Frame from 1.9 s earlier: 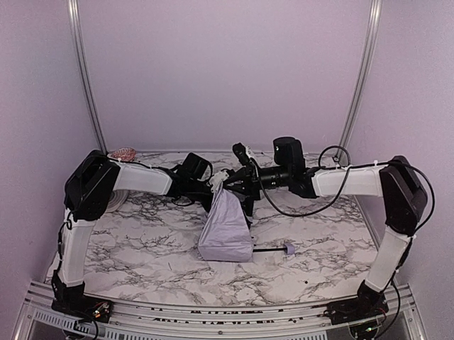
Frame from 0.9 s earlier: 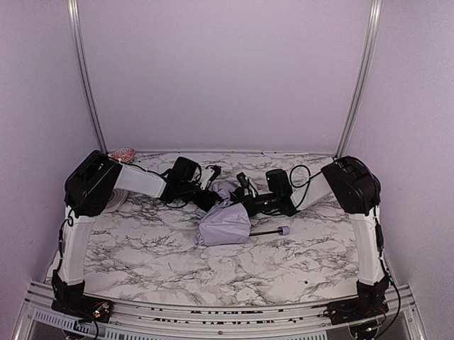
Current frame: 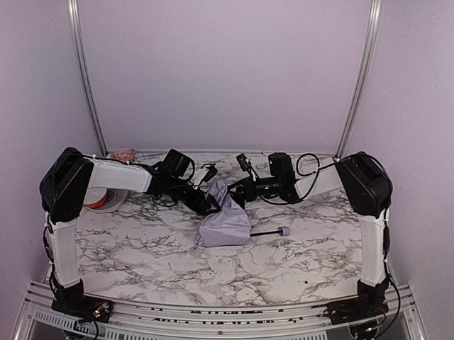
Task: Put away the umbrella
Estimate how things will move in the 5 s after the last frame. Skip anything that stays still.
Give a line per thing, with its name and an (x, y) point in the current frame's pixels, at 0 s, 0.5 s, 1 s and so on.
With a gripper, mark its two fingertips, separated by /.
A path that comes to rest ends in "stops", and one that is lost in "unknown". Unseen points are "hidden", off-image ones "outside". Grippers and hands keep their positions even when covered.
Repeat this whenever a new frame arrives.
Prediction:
lavender folding umbrella: (228, 220) (231, 215) (231, 208) (233, 201) (233, 213) (233, 232) (234, 232) (235, 230) (236, 231) (235, 227) (236, 223)
robot's left gripper: (205, 199)/(220, 210) (218, 202)/(223, 206) (221, 203)/(221, 203) (221, 204)/(221, 204) (220, 225)/(220, 225) (221, 226)/(221, 226) (224, 220)/(224, 220) (205, 197)/(216, 210) (220, 185)/(235, 194) (234, 209)/(238, 212) (233, 208)/(234, 209)
robot's right gripper: (228, 190)/(228, 190) (224, 178)/(224, 178) (242, 180)/(247, 175) (238, 206)/(244, 202) (237, 232)/(239, 229) (240, 226)/(242, 219) (229, 223)/(230, 218) (233, 215)/(233, 215) (231, 224)/(231, 224) (226, 211)/(226, 211) (235, 211)/(235, 211)

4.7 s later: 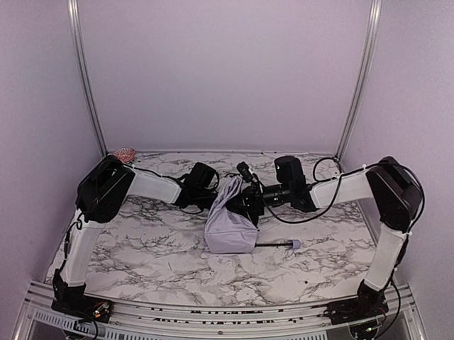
lavender folding umbrella: (234, 222) (238, 224) (238, 221) (238, 221) (239, 221) (240, 220) (240, 220) (241, 221) (243, 221) (246, 222) (249, 223)
robot's left gripper: (234, 210)/(235, 211) (230, 206)/(232, 207) (189, 168)/(209, 175) (229, 214)/(232, 243) (229, 229)/(229, 248) (231, 233)/(230, 252) (231, 233)/(230, 252) (231, 232)/(231, 253) (235, 230)/(234, 250) (238, 232)/(237, 251) (240, 237)/(238, 252)
robot's right gripper: (229, 203)/(229, 203) (234, 217)/(234, 217) (234, 220)/(234, 220) (233, 219)/(234, 219) (233, 216)/(236, 215) (262, 169)/(268, 168) (235, 204)/(241, 200) (232, 196)/(232, 196) (239, 190)/(239, 190) (246, 201)/(246, 201) (271, 170)/(277, 167)

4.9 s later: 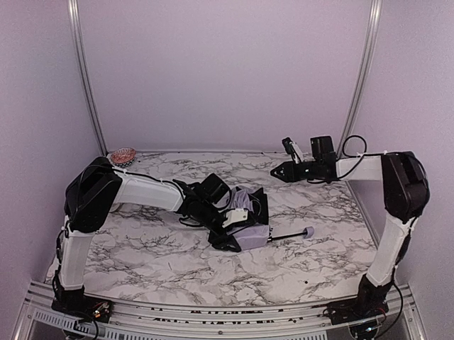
lavender folding umbrella: (249, 223) (249, 222) (249, 221) (248, 220) (242, 220) (239, 218) (238, 221) (239, 223) (241, 223) (244, 224) (245, 224)
robot's left gripper: (240, 237)/(238, 253) (239, 237)/(238, 250) (237, 237)/(236, 248) (236, 237)/(234, 247) (211, 219)/(211, 236) (209, 220)/(210, 247) (225, 217)/(223, 245) (223, 236)/(222, 245) (225, 236)/(225, 243) stops
robot's right gripper: (271, 174)/(276, 173) (259, 226)/(260, 206) (258, 247)/(254, 223) (253, 239)/(251, 231) (248, 239)/(246, 232) (239, 238)/(239, 233) (237, 244)/(236, 239) (242, 244)/(240, 236) (259, 238)/(260, 217) (243, 244)/(245, 217) (238, 239)/(238, 223)

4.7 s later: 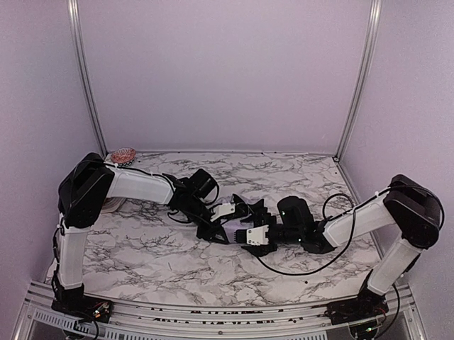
lavender folding umbrella: (245, 225) (244, 224) (238, 222) (236, 224) (236, 234) (239, 233) (240, 236) (239, 237) (240, 235) (239, 239) (238, 239)
robot's left gripper: (227, 238)/(226, 244) (225, 237)/(225, 242) (198, 209)/(201, 228) (212, 219)/(211, 244) (227, 226)/(224, 250) (208, 203)/(213, 225) (212, 201)/(220, 212) (221, 223)/(221, 224) (245, 212)/(245, 212) (243, 233)/(243, 233) (242, 234)/(242, 234)
robot's right gripper: (242, 246)/(242, 221) (238, 234)/(238, 224) (239, 239)/(238, 230) (236, 239)/(236, 233) (237, 246)/(236, 242) (241, 242)/(241, 236) (246, 248)/(245, 240) (243, 248)/(242, 239) (242, 249)/(240, 241) (242, 249)/(240, 241) (240, 250)/(237, 231)

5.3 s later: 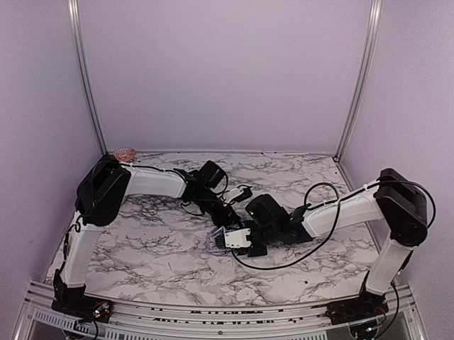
lavender folding umbrella: (238, 239) (243, 208) (247, 187) (247, 189) (249, 188) (246, 201) (242, 217) (238, 234) (236, 246) (237, 249) (237, 252)
robot's left gripper: (236, 221)/(241, 230) (188, 175)/(198, 181) (222, 199)/(225, 216) (230, 212)/(230, 229) (234, 229)/(233, 231) (224, 221)/(224, 221) (236, 201)/(236, 201) (231, 223)/(231, 223) (226, 226)/(226, 226) (228, 221)/(228, 221) (228, 221)/(228, 221)
robot's right gripper: (237, 247)/(236, 239) (254, 207)/(256, 200) (252, 186)/(253, 179) (252, 188)/(253, 181) (255, 186)/(256, 179) (260, 189)/(261, 182) (252, 220)/(250, 210) (241, 260)/(237, 253) (239, 268)/(233, 254) (241, 258)/(233, 239) (247, 211)/(250, 197)

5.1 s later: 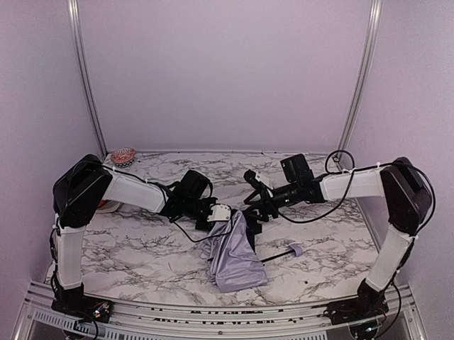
lavender folding umbrella: (238, 252) (238, 255) (238, 249) (238, 244) (238, 241) (237, 238) (236, 234) (236, 229) (234, 226) (232, 225) (230, 224)
robot's left gripper: (227, 222)/(227, 222) (228, 218)/(228, 218) (223, 207)/(223, 207) (212, 173)/(218, 195) (240, 196)/(241, 223) (241, 222)/(244, 237) (235, 228)/(235, 228) (233, 224)/(233, 224) (234, 225)/(234, 225) (235, 225)/(235, 225) (202, 172)/(216, 185)
robot's right gripper: (242, 215)/(245, 203) (235, 236)/(235, 234) (243, 246)/(243, 246) (243, 243)/(243, 243) (241, 235)/(241, 235) (240, 235)/(241, 235) (242, 220)/(245, 218) (244, 223)/(247, 207) (237, 254)/(231, 229) (234, 243)/(233, 232) (233, 251)/(232, 242)

